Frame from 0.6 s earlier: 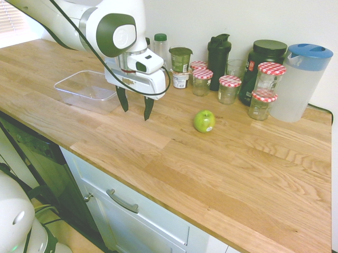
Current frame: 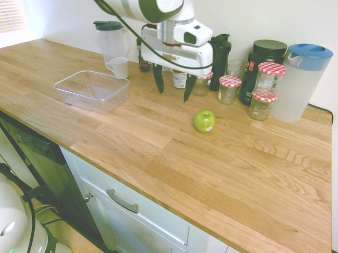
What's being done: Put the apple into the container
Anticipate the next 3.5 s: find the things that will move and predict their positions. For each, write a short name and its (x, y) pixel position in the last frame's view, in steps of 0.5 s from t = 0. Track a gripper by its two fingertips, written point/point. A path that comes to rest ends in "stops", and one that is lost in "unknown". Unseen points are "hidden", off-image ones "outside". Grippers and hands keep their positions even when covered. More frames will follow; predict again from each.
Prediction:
green apple: (204, 121) (204, 121) (204, 121) (177, 103) (133, 74) (84, 76) (98, 90) (100, 90)
gripper: (188, 98)/(167, 90) (212, 116)/(189, 109) (214, 125)/(192, 119) (212, 124)/(194, 119) (156, 67)/(138, 65) (92, 75)/(76, 74) (107, 91)/(94, 89) (109, 91)/(95, 89)

